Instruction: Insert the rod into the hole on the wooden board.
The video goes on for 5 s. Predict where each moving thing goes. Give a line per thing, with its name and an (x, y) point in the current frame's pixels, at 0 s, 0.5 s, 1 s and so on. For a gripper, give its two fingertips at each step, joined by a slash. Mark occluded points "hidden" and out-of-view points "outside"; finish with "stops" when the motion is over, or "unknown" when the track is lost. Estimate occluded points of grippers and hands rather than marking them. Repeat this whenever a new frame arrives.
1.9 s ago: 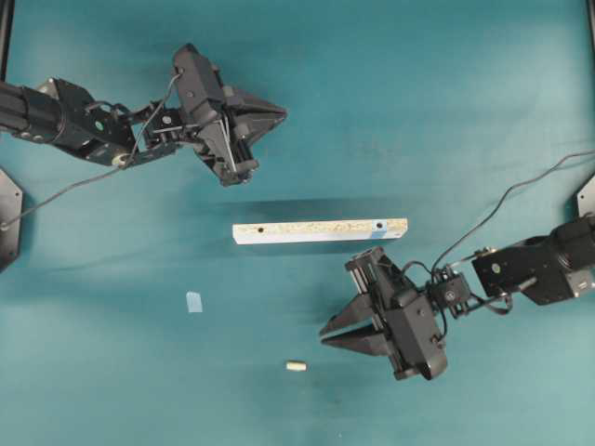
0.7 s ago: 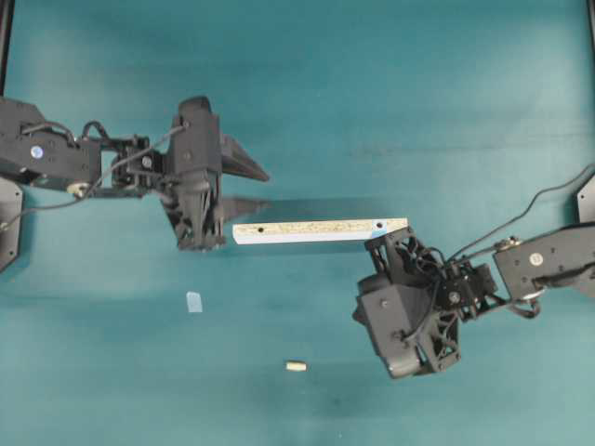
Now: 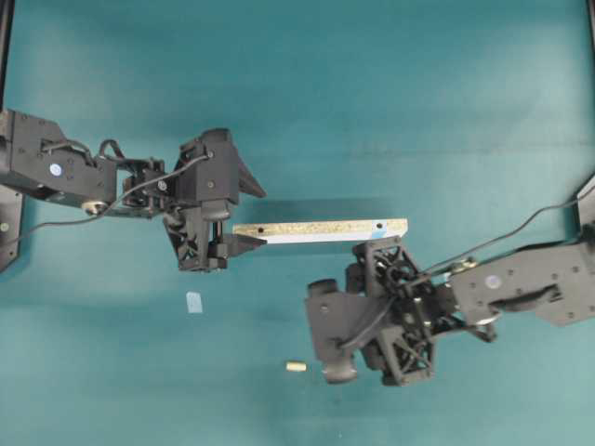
robot's left gripper: (263, 188)/(264, 249) (265, 201)/(266, 260) (274, 203)/(275, 262) (274, 204)/(275, 263) stops
robot's right gripper: (348, 351)/(342, 295) (314, 359)/(312, 304) (299, 374)/(301, 318) (282, 385)/(286, 331) (276, 388)/(283, 335) (273, 390)/(280, 338) (268, 392)/(275, 339) (271, 381)/(276, 352) (276, 379)/(280, 352) (277, 375)/(280, 357) (278, 375)/(280, 358)

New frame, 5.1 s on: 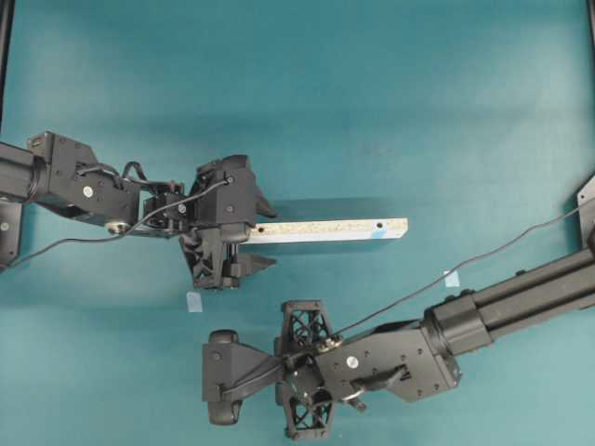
small wooden rod: hidden hidden hidden hidden hidden hidden (318, 289) (325, 265) (334, 252) (349, 234) (370, 222)
robot's left gripper: (274, 208)/(274, 267) (274, 209)/(274, 268) (274, 211)/(274, 270) (274, 214)/(273, 273) (274, 215)/(273, 275) (276, 215)/(275, 275) (278, 214)/(277, 273) (278, 216)/(278, 260) (271, 209)/(272, 252) (270, 219)/(271, 240) (270, 223)/(270, 243)
robot's right gripper: (277, 374)/(279, 357) (281, 367)/(282, 361) (283, 366)/(283, 359) (267, 368)/(268, 361) (243, 360)/(243, 352) (271, 321)/(271, 313) (311, 298)/(310, 291) (327, 265)/(326, 258) (337, 256)/(335, 248) (352, 235)/(351, 228) (377, 223)/(376, 216)

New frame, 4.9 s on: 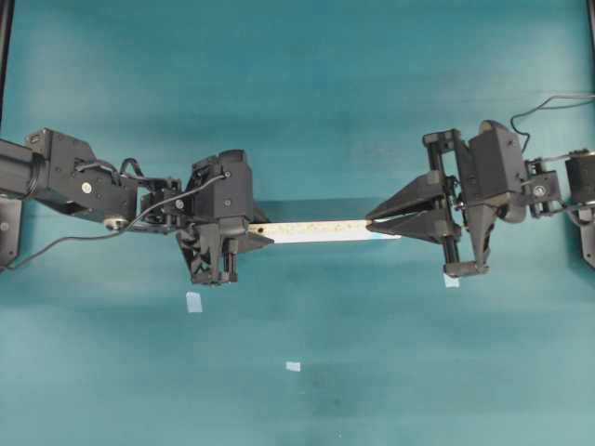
robot's right gripper: (373, 223)/(372, 216) (380, 224)/(379, 217) (375, 228)/(374, 221) (385, 223)/(384, 217) (379, 223)/(378, 216) (373, 225)/(372, 219) (373, 222)/(373, 216) (375, 223)/(374, 217) (376, 224)/(376, 218) (379, 224)/(379, 218) (391, 225)/(391, 219)

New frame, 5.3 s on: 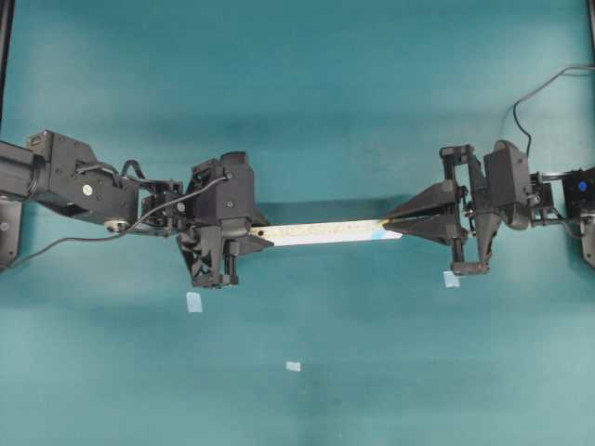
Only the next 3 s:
robot's right gripper: (392, 226)/(392, 220) (388, 226)/(388, 220) (388, 226)/(387, 220) (389, 227)/(389, 221) (388, 227)/(389, 221) (386, 243)/(387, 197) (392, 236)/(392, 187)

